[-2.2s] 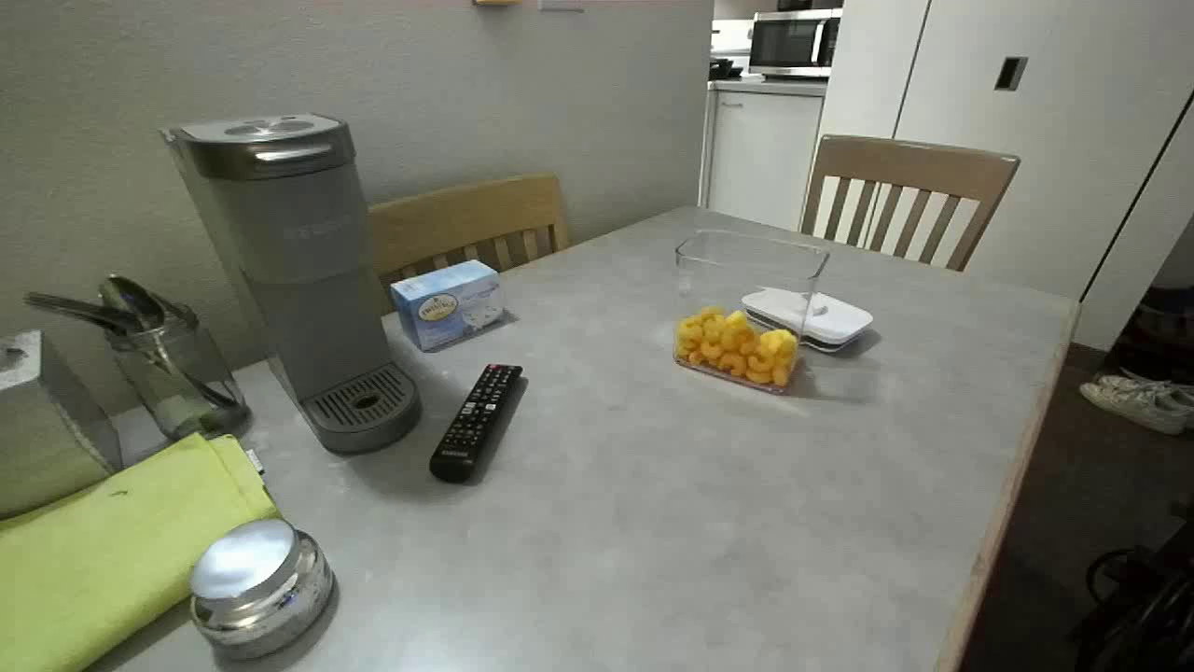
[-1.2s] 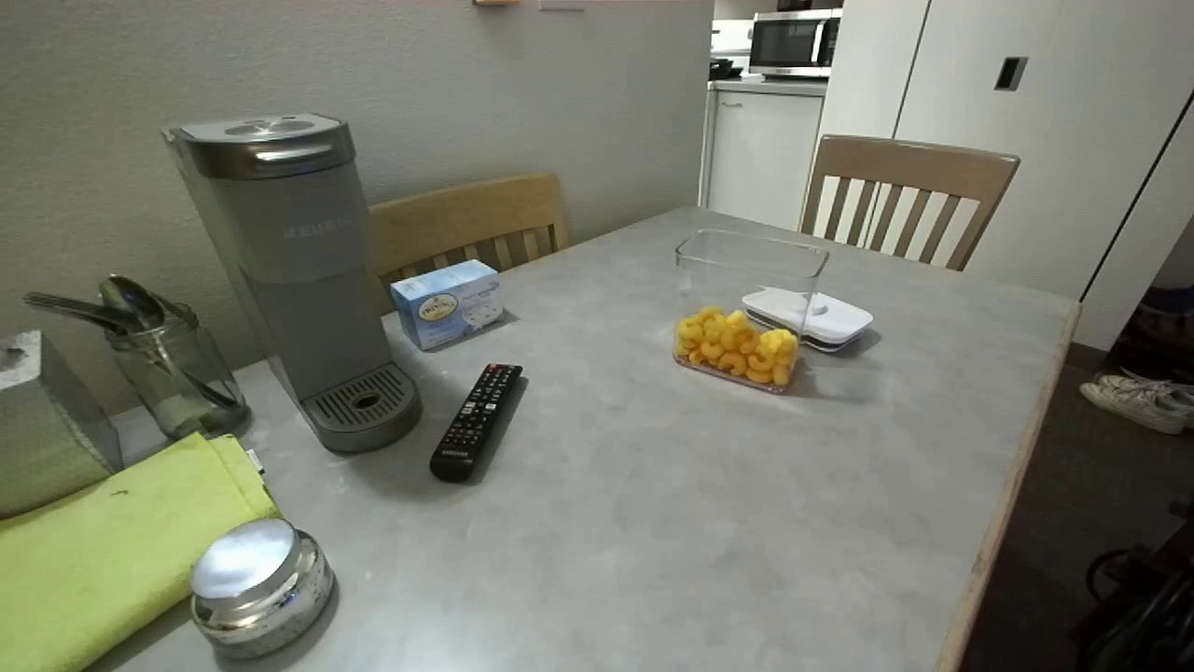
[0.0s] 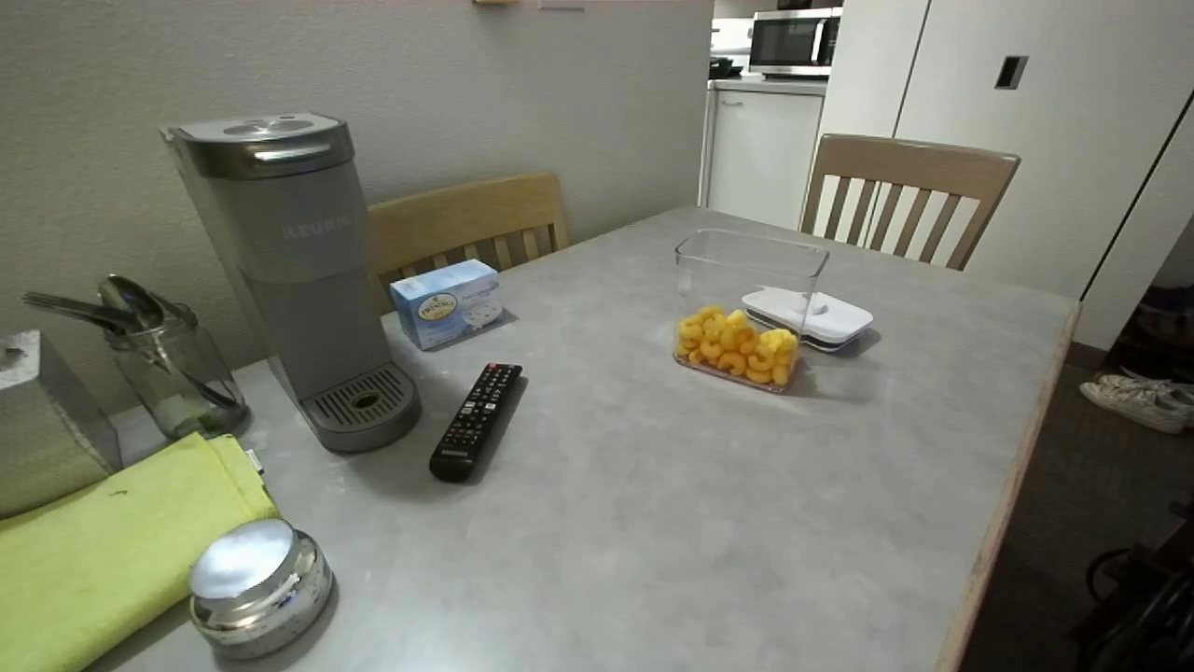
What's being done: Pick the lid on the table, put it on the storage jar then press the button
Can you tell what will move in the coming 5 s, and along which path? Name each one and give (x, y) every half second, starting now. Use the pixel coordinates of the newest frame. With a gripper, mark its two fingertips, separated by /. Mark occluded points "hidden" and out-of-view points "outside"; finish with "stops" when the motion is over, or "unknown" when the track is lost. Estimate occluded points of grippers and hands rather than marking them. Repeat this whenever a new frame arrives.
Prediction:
gripper: outside outside/(996, 11) outside/(994, 8) (1046, 34)/(947, 44) (987, 97)/(910, 104) (961, 131)/(897, 140) (957, 126)/(894, 135) (929, 161)/(879, 175) (899, 197)/(857, 213) (877, 227)/(836, 243) (845, 256)/(808, 275)

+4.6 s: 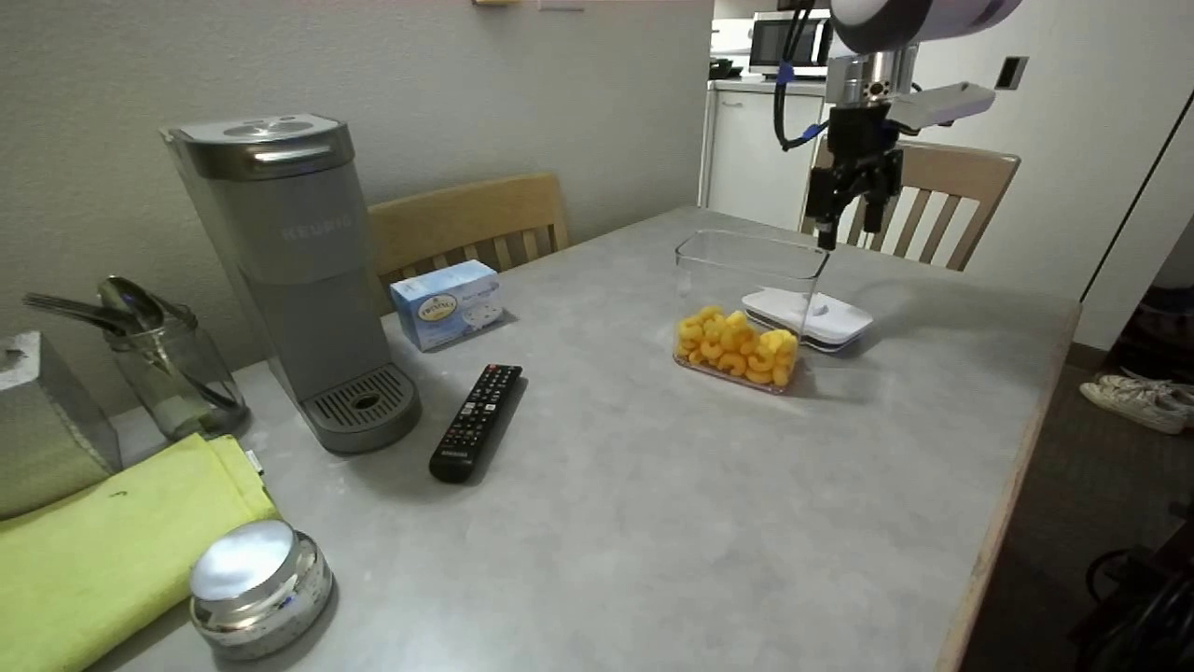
gripper: (870, 232)/(830, 248) (842, 260)/(806, 279) (842, 256)/(806, 274) (821, 258)/(786, 275) (806, 282)/(771, 299) (807, 284)/(770, 301) (811, 288)/(773, 304) (810, 288)/(772, 304) (820, 293)/(781, 309) (832, 282)/(791, 298) (845, 290)/(803, 304)

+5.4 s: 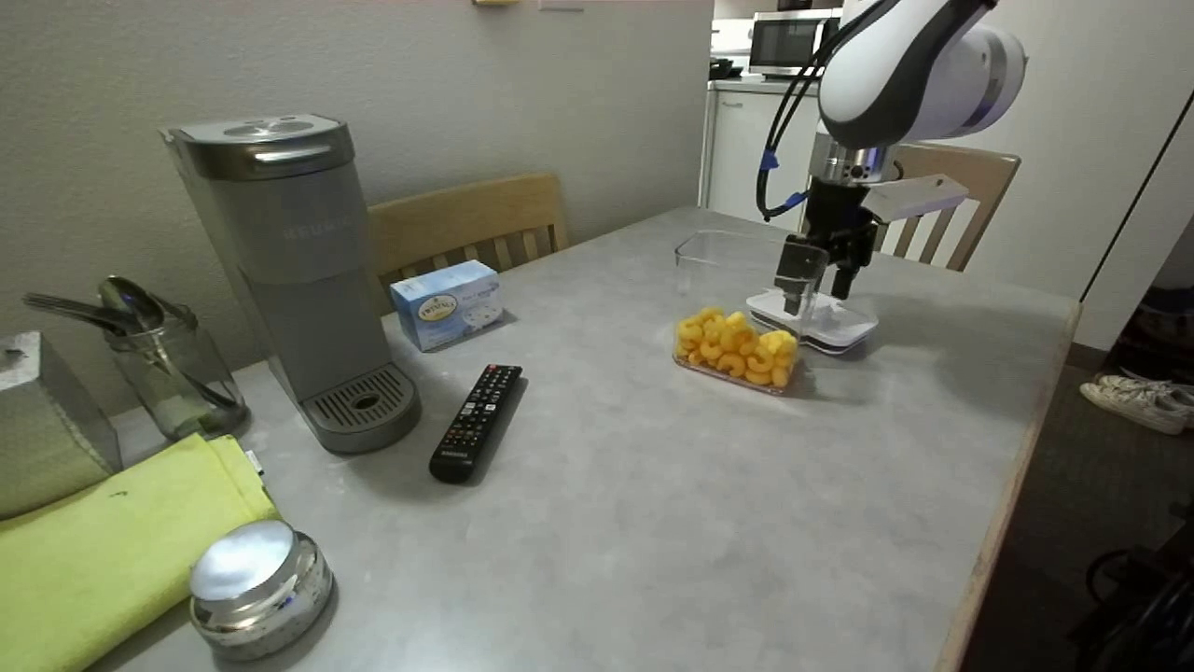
white lid: (812, 321) (812, 321) (812, 321) (812, 321) (812, 321) (813, 320) (813, 316) (813, 304) (813, 293) (817, 248) (814, 200)
gripper: (837, 297)/(796, 312) (823, 286)/(783, 302) (838, 288)/(798, 304) (844, 292)/(804, 307) (837, 293)/(797, 309) (834, 295)/(796, 311) (822, 301)/(799, 310) (822, 300)/(800, 310) (826, 282)/(803, 291) (828, 234)/(806, 242) (824, 185)/(808, 194)

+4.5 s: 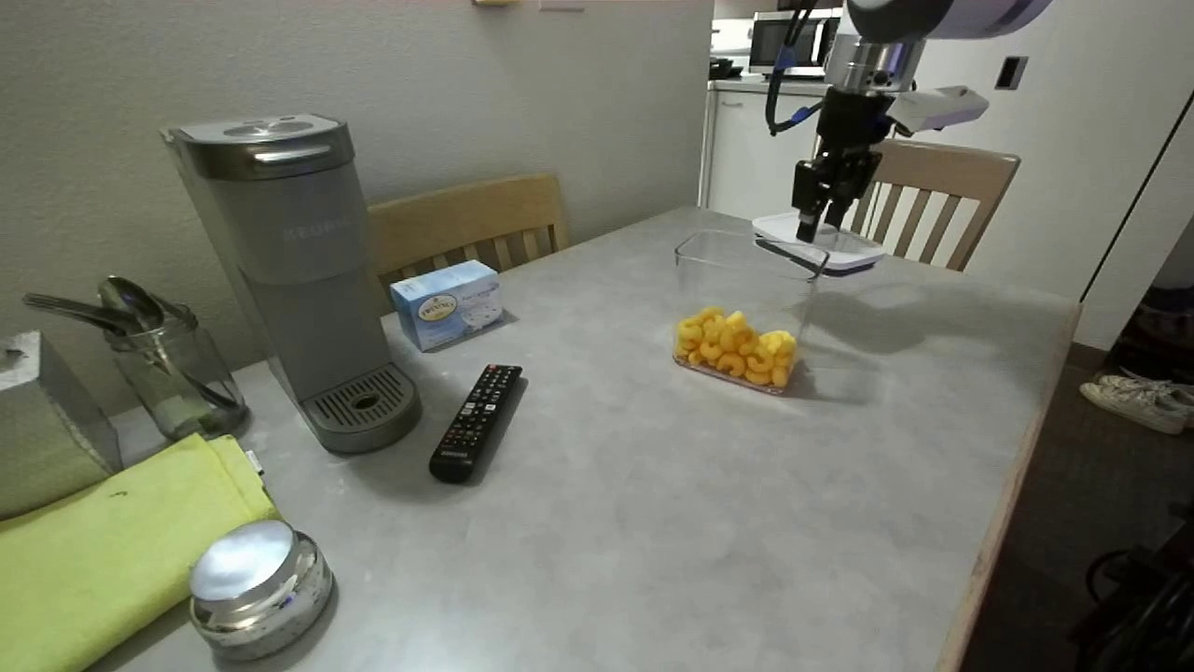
white lid: (817, 245) (814, 197) (802, 171) (781, 189) (756, 205) (736, 211) (730, 221) (737, 231) (746, 239) (753, 243) (758, 248)
gripper: (828, 230)/(807, 238) (823, 182)/(808, 191) (806, 153)/(804, 160) (785, 177)/(786, 184) (759, 190)/(760, 199) (739, 195)/(734, 205) (736, 204)/(727, 216) (742, 214)/(733, 227) (750, 221)/(743, 235) (757, 226)/(753, 240) (765, 229)/(765, 244)

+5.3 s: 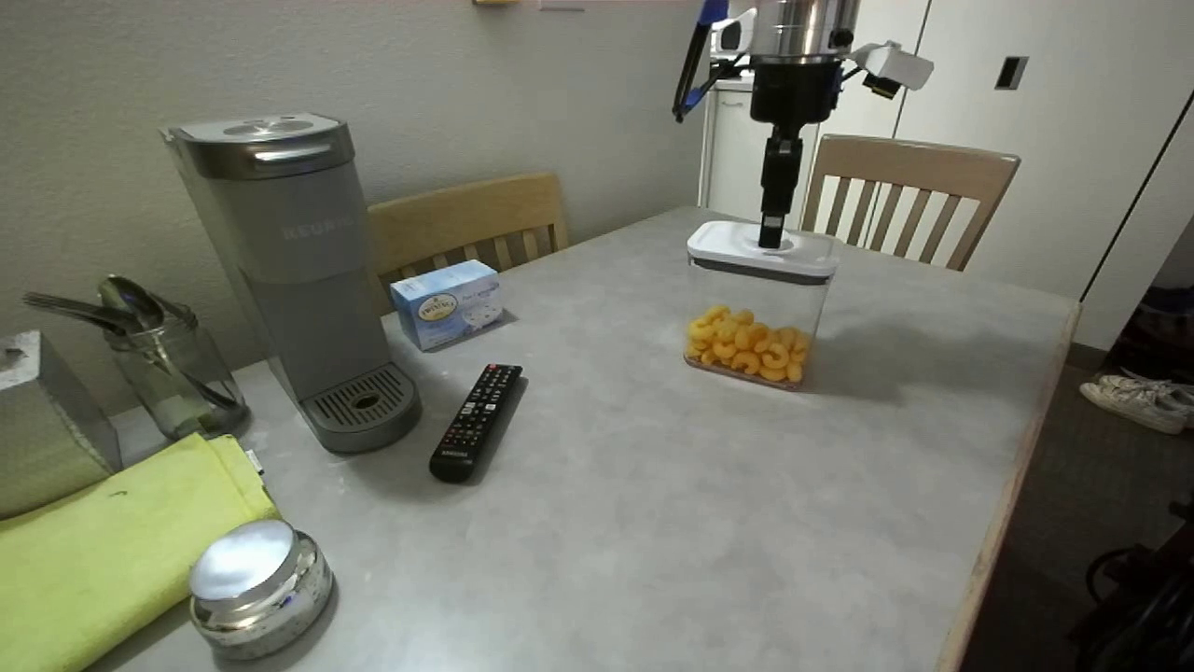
gripper: (769, 225)/(769, 246) (770, 219)/(769, 243) (769, 222)/(769, 233) (770, 230)/(770, 230) (770, 233)/(770, 234) (767, 243)/(767, 243) (767, 242)/(767, 242) (772, 233)/(772, 233) (777, 214)/(777, 214) stops

